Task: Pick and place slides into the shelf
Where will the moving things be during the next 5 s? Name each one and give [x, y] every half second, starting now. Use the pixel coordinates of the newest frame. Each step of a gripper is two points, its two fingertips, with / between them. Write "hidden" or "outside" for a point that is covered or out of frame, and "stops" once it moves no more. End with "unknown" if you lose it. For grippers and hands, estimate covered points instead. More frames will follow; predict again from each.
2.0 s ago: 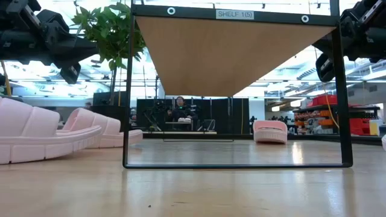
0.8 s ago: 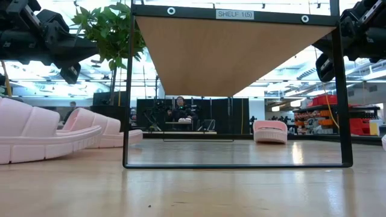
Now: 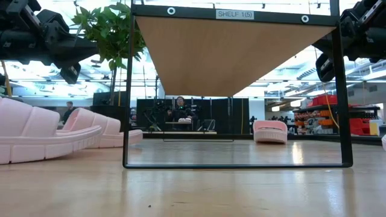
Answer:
left gripper: [98, 45]/[98, 51] [98, 45]/[98, 51] [98, 45]/[98, 51] [98, 45]/[98, 51] [98, 45]/[98, 51] [98, 45]/[98, 51] [98, 45]/[98, 51] [101, 43]/[101, 48] [105, 38]/[104, 43] [105, 35]/[105, 44] [111, 41]/[109, 53]
right gripper: [308, 38]/[308, 43] [308, 38]/[308, 43] [308, 38]/[308, 43] [308, 38]/[308, 43] [308, 38]/[308, 43] [308, 38]/[308, 43] [305, 40]/[306, 46] [300, 39]/[301, 45] [295, 27]/[296, 35] [288, 25]/[289, 35] [286, 31]/[290, 45]

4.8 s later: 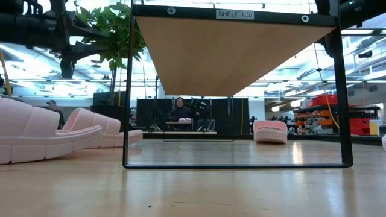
left gripper: [109, 37]/[107, 48] [114, 46]/[112, 60] [111, 53]/[110, 69] [109, 61]/[107, 77] [109, 65]/[107, 80] stops
right gripper: [285, 24]/[288, 37] [288, 41]/[294, 56] [307, 33]/[313, 50] [322, 27]/[329, 47] [325, 42]/[346, 77] [328, 64]/[351, 94] [345, 84]/[366, 108] [352, 89]/[376, 116] [352, 89]/[377, 117] [352, 86]/[377, 115] [354, 76]/[378, 110]

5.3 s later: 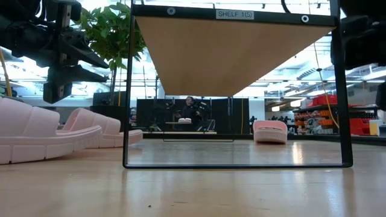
pink slide sandal: [385, 142] hidden hidden hidden [374, 89] [326, 63] [286, 30] [270, 18] [262, 13] [254, 10] [246, 8]
right gripper: [356, 68]/[379, 105] outside outside outside [378, 58]/[383, 65] [335, 31]/[344, 36] [294, 6]/[300, 11] outside outside outside outside

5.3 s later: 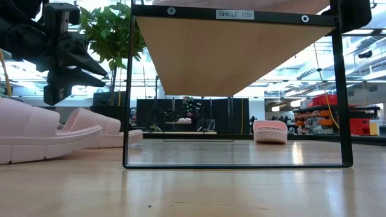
right gripper: outside outside outside outside outside outside outside outside outside [296, 1]/[302, 18] [311, 17]/[320, 35]

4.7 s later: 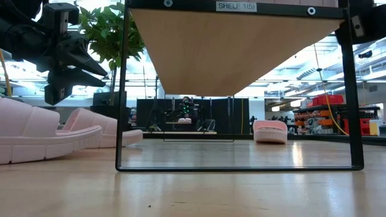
left gripper: [107, 74]/[106, 85] [108, 75]/[107, 85] [110, 75]/[108, 85] [111, 74]/[109, 85] [107, 78]/[103, 88] [98, 84]/[94, 95] [90, 90]/[85, 101] [60, 96]/[56, 100] [57, 108]/[54, 111] [66, 108]/[60, 112] [91, 102]/[74, 113]
right gripper: [296, 1]/[302, 18] [321, 30]/[332, 49] [313, 51]/[325, 66] [298, 68]/[309, 78] [289, 78]/[299, 85] [284, 82]/[293, 89] [279, 87]/[288, 94] stops

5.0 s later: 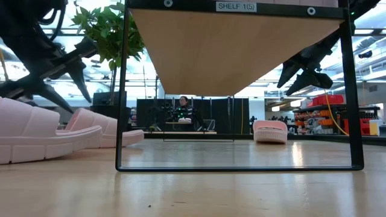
pink slide sandal: [83, 131] [83, 132] [83, 132] [84, 132] [84, 132] [83, 131] [79, 123] [74, 83] [97, 47] [138, 25] [166, 40]
left gripper: [91, 102]/[74, 113] [89, 109]/[78, 114] [88, 114]/[82, 116] [92, 115]/[79, 123] [96, 115]/[76, 129] [98, 115]/[84, 123] [104, 107]/[95, 110] [105, 73]/[97, 74] [119, 38]/[112, 40] [147, 13]/[140, 15] [174, 28]/[168, 30]
right gripper: [278, 87]/[286, 95] [278, 87]/[286, 95] [278, 87]/[286, 95] [278, 87]/[286, 95] [278, 87]/[286, 95] [278, 87]/[286, 95] [278, 87]/[286, 95] [279, 88]/[287, 95] [280, 89]/[287, 95] [279, 87]/[286, 95] [298, 61]/[300, 72]

